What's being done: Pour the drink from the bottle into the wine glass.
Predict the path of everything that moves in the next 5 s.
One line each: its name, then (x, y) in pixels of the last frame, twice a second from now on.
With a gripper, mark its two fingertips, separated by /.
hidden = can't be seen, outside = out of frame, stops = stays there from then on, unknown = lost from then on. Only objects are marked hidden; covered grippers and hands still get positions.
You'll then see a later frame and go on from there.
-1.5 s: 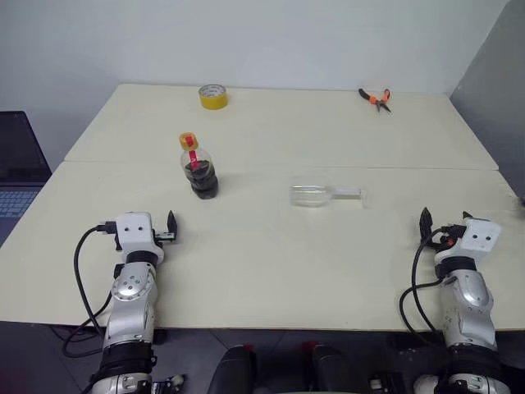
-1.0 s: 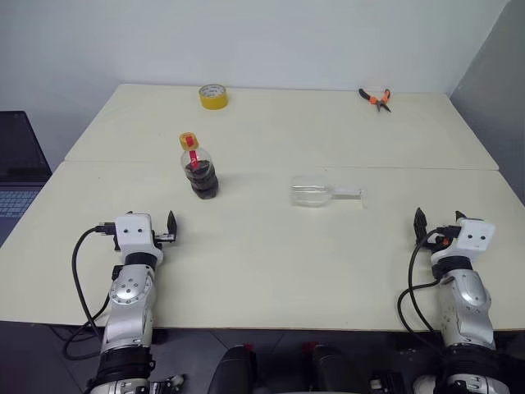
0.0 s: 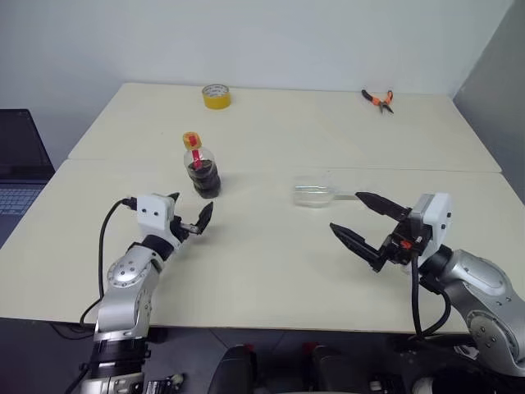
plastic bottle of dark drink: (200, 168) (200, 168) (200, 168) (201, 168) (219, 178) (258, 202) (274, 208) (286, 213) (300, 223) (305, 230) (305, 230)
yellow bottle cap: (190, 140) (190, 140) (190, 140) (192, 140) (213, 150) (260, 176) (282, 182) (290, 185) (304, 195) (308, 201) (308, 201)
left gripper: (179, 193)/(212, 202) (184, 184)/(218, 191) (189, 174)/(223, 179) (193, 168)/(223, 172) (210, 175)/(235, 181) (249, 194)/(272, 208) (263, 199)/(285, 213) (276, 204)/(300, 222) (295, 216)/(318, 236) (302, 223)/(322, 244) (302, 223)/(322, 243)
right gripper: (330, 223)/(355, 194) (323, 221)/(347, 191) (316, 218)/(339, 188) (313, 218)/(336, 185) (310, 210)/(335, 178) (303, 190)/(333, 158) (275, 193)/(305, 165) (289, 195)/(317, 164) (301, 204)/(327, 173) (294, 209)/(321, 179) (297, 206)/(311, 191)

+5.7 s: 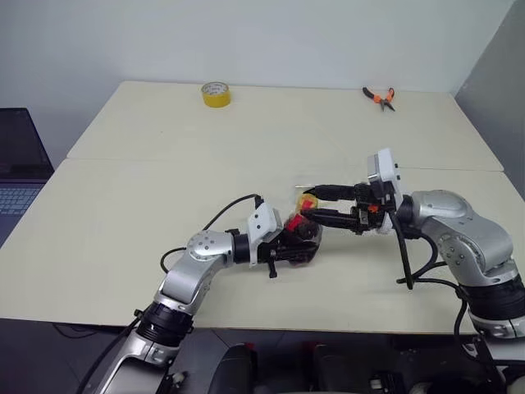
right gripper: (299, 212)/(304, 193) (298, 209)/(319, 178) (294, 204)/(317, 180) (294, 203)/(306, 189) (295, 207)/(302, 191) (290, 207)/(298, 185) (290, 199)/(315, 166) (290, 197)/(319, 166) (297, 202)/(326, 171) (305, 211)/(332, 179) (298, 207)/(324, 177)

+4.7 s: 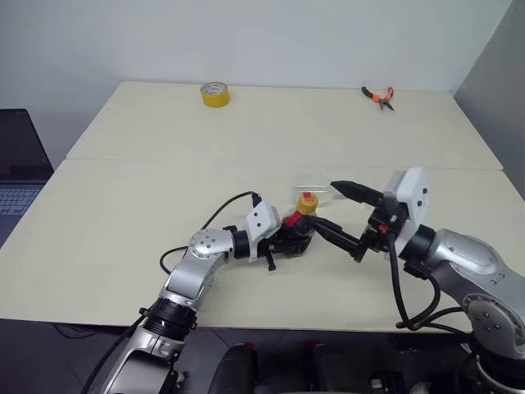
yellow bottle cap: (308, 202) (311, 202) (310, 203) (311, 202) (313, 203) (313, 204) (313, 204) (313, 202) (312, 193) (397, 213) (402, 250)
right gripper: (305, 216)/(331, 183) (293, 201)/(320, 172) (313, 224)/(336, 194) (299, 209)/(325, 180) (306, 206)/(333, 181) (319, 221)/(343, 196) (301, 212)/(323, 191) (299, 204)/(317, 194) (299, 193)/(317, 186) (383, 213)/(403, 207) (390, 247)/(406, 243)

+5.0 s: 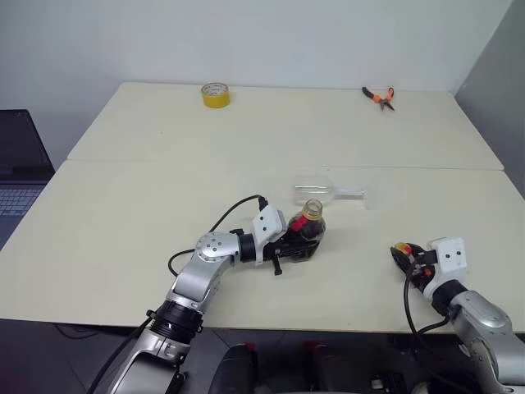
plastic bottle of dark drink: (307, 231) (306, 231) (264, 205) (222, 180) (205, 169) (202, 167) (202, 167) (202, 167) (199, 167) stops
clear wine glass: (327, 192) (327, 192) (327, 192) (327, 192) (327, 192) (327, 192) (327, 192) (327, 192) (326, 192) (324, 192) (309, 178)
left gripper: (299, 223)/(319, 242) (297, 222)/(317, 240) (254, 202)/(277, 215) (211, 181)/(236, 190) (195, 168)/(221, 172) (193, 184)/(224, 189) (226, 202)/(255, 220) (258, 198)/(280, 227) (266, 193)/(285, 224) (269, 189)/(288, 221) (248, 193)/(269, 222)
right gripper: (390, 247)/(406, 243) (380, 260)/(411, 250) (325, 238)/(351, 212) (273, 220)/(294, 181) (262, 225)/(282, 185) (264, 226)/(284, 188) (319, 216)/(347, 183) (343, 208)/(357, 181) (343, 202)/(350, 181) (342, 195)/(343, 181) (313, 192)/(323, 187)

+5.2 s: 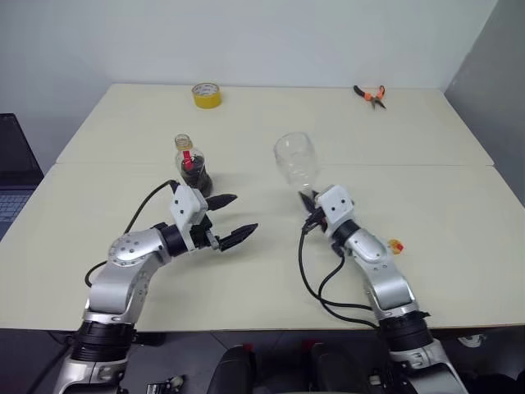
clear wine glass: (301, 173) (274, 174) (272, 186) (273, 193) (277, 198) (276, 198) (279, 200) (280, 200) stops
left gripper: (238, 196)/(258, 224) (235, 203)/(253, 234) (231, 200)/(249, 233) (226, 199)/(243, 232) (226, 191)/(242, 227) (227, 184)/(244, 220) (227, 182)/(244, 218) (215, 185)/(236, 218) (191, 189)/(220, 214) (160, 185)/(197, 197) (168, 181)/(204, 192)
right gripper: (299, 191)/(312, 190) (262, 193)/(267, 190) (260, 209)/(272, 200) (259, 223)/(280, 205) (260, 228)/(284, 208) (263, 232)/(287, 210) (274, 243)/(295, 217) (300, 246)/(320, 212) (325, 241)/(347, 199) (319, 235)/(338, 189) (319, 241)/(336, 196)

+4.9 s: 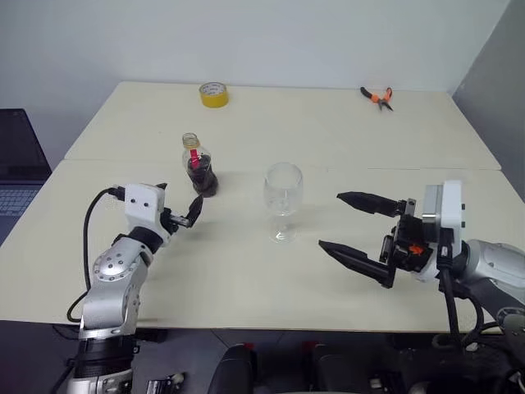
plastic bottle of dark drink: (200, 167) (200, 167) (200, 167) (206, 166) (209, 162) (236, 145) (248, 141) (254, 140) (259, 138) (260, 135) (260, 132)
left gripper: (167, 183)/(203, 195) (176, 174)/(211, 181) (185, 163)/(218, 173) (194, 163)/(218, 172) (198, 160)/(222, 168) (223, 142)/(245, 157) (235, 129)/(250, 151) (245, 124)/(249, 148) (259, 125)/(249, 146) (264, 124)/(252, 144) (266, 120)/(253, 140)
right gripper: (318, 240)/(336, 195) (320, 244)/(337, 198) (315, 238)/(334, 190) (315, 238)/(334, 190) (312, 231)/(333, 186) (294, 225)/(320, 184) (287, 218)/(314, 181) (286, 215)/(315, 180) (285, 214)/(314, 179) (285, 212)/(314, 178) (284, 218)/(312, 184)

